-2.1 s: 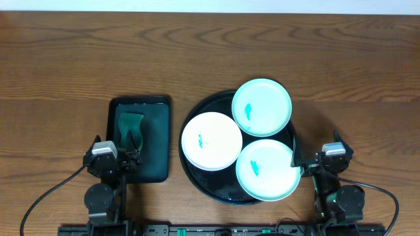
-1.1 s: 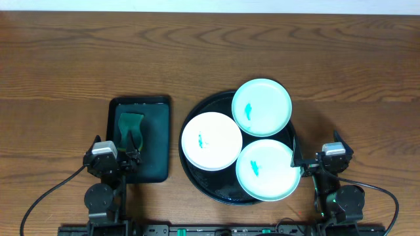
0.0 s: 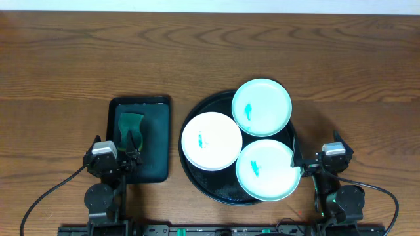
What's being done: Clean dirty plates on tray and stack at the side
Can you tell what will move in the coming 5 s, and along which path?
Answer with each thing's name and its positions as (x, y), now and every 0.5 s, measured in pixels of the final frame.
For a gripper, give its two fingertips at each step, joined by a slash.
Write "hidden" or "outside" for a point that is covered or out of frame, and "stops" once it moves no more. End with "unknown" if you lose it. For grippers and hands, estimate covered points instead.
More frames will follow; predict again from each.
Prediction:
robot's left gripper: (100, 136)/(129, 132) (105, 135)/(133, 132) (112, 132)/(139, 129) (109, 116)/(136, 111) (115, 115)/(142, 111) (115, 115)/(142, 111) (117, 116)/(141, 112) (122, 120)/(143, 116) (119, 121)/(147, 115) (122, 124)/(138, 121) (121, 136)/(135, 132)
robot's right gripper: (296, 136)/(332, 132) (296, 136)/(332, 132) (296, 136)/(332, 132) (292, 136)/(328, 129) (271, 137)/(298, 126) (226, 133)/(253, 123) (220, 140)/(248, 134) (228, 135)/(241, 134) (237, 141)/(241, 141) stops

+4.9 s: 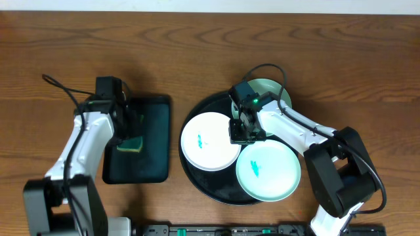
green and yellow sponge: (131, 132) (131, 132) (131, 130) (135, 124) (135, 128) (135, 131) (131, 122) (124, 109) (118, 96) (145, 109) (171, 122)
robot's left gripper: (121, 133)/(136, 130) (128, 133)/(131, 132) (131, 131)/(132, 130) (130, 124)/(132, 123) (131, 130)/(133, 130) (132, 130)/(133, 130) (127, 123)/(128, 122) (117, 98)/(119, 97) (116, 98)/(118, 98) (140, 114)/(142, 113) (187, 124)/(188, 124)

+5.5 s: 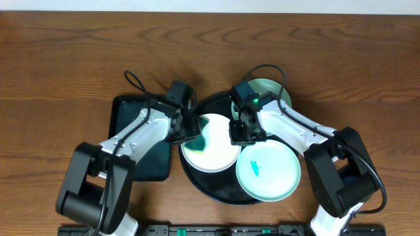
white plate: (211, 143) (211, 143) (210, 145) (206, 143) (206, 140) (209, 143) (211, 147) (213, 149) (210, 145) (208, 145) (220, 128)
mint green plate: (268, 170) (268, 170) (268, 170) (261, 174) (256, 178) (263, 175) (269, 170) (272, 167) (270, 171) stops
green and yellow sponge: (196, 134) (221, 145) (215, 146) (197, 139) (192, 132) (211, 138) (219, 148) (226, 147) (204, 135) (169, 139) (141, 133)
robot's left gripper: (194, 135)/(195, 135) (223, 146)/(224, 146) (207, 150)/(209, 150) (187, 142)/(188, 142) (184, 132)/(185, 132) (210, 138)/(211, 138) (221, 153)/(223, 153) (226, 147)/(228, 147) (201, 136)/(202, 136) (163, 136)/(165, 136) (131, 132)/(132, 132)
robot's right gripper: (239, 142)/(239, 142) (239, 143)/(239, 143) (238, 144)/(238, 144) (235, 145)/(235, 145) (235, 145)/(235, 145) (237, 144)/(237, 144) (239, 144)/(239, 144) (240, 144)/(240, 144) (238, 144)/(238, 144) (236, 140)/(236, 140) (249, 123)/(249, 123)

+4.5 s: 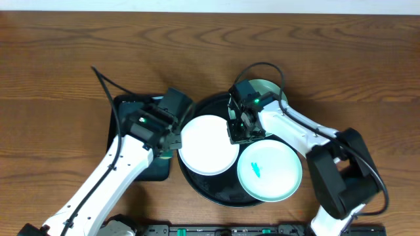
white plate: (208, 145) (221, 127) (218, 149) (214, 132) (222, 120) (228, 120) (232, 121) (234, 119) (232, 120) (215, 129) (235, 104)
green and yellow sponge: (167, 139) (139, 133) stops
robot's left gripper: (160, 137)/(162, 137) (129, 132)/(131, 131) stops
robot's right gripper: (235, 139)/(235, 139) (252, 125)/(252, 125) (250, 146)/(250, 146) (234, 118)/(234, 118) (249, 109)/(249, 109) (255, 107)/(255, 107) (247, 108)/(247, 108) (246, 106)/(246, 106) (246, 106)/(246, 106) (228, 121)/(228, 121) (262, 103)/(262, 103)

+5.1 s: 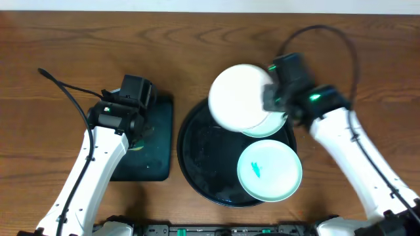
white plate: (241, 98) (307, 87) (335, 96) (338, 99) (335, 97) (332, 94) stops
mint green plate: (259, 108) (259, 108) (259, 108) (258, 108) (257, 109) (257, 109) (242, 113) (230, 117) (233, 121) (231, 128) (229, 130)
green and yellow sponge: (137, 132) (137, 132) (137, 132) (140, 132) (144, 130) (148, 128) (149, 127) (150, 126) (150, 122) (174, 114) (204, 119)
robot's left gripper: (127, 131)/(128, 130) (127, 131)/(128, 130) (127, 131)/(128, 130) (127, 128)/(129, 128) (141, 129)/(143, 129) (145, 128)/(146, 127) (146, 126)/(147, 125) (147, 127)/(148, 126) (145, 120)/(147, 120) (170, 110)/(171, 109) (203, 121)/(204, 121)
robot's right gripper: (274, 96)/(274, 96) (344, 98)/(344, 98) (358, 117)/(358, 117) (354, 97)/(357, 101) (306, 82)/(311, 83) (274, 98)/(282, 98) (272, 103)/(272, 103) (256, 111)/(256, 111) (260, 115)/(260, 115) (257, 129)/(257, 129) (255, 129)/(255, 129)

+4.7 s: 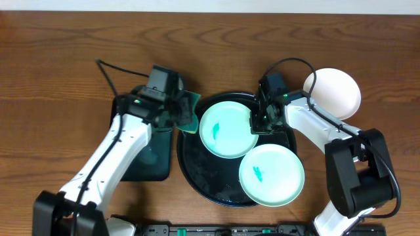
mint green plate: (229, 130) (228, 130) (228, 130) (228, 130) (224, 131) (222, 135) (223, 136) (223, 136) (224, 134) (225, 123) (230, 118)
green and yellow sponge: (188, 112) (215, 123) (227, 131) (230, 132) (210, 125) (209, 133) (211, 133) (213, 130) (193, 131) (161, 132) (150, 129)
robot's left gripper: (185, 112)/(187, 112) (215, 123)/(217, 122) (243, 135)/(244, 135) (222, 136)/(224, 135) (198, 126)/(199, 125) (200, 137)/(201, 137) (229, 141)/(230, 141) (224, 130)/(225, 130) (193, 129)/(194, 129) (156, 131)/(158, 131) (143, 128)/(144, 128)
robot's right gripper: (256, 129)/(256, 129) (255, 129)/(255, 129) (255, 129)/(255, 129) (255, 129)/(255, 129) (251, 131)/(251, 131) (250, 133)/(250, 133) (251, 134)/(251, 134) (251, 135)/(251, 135) (251, 134)/(251, 134) (252, 112)/(252, 112) (257, 102)/(257, 102)

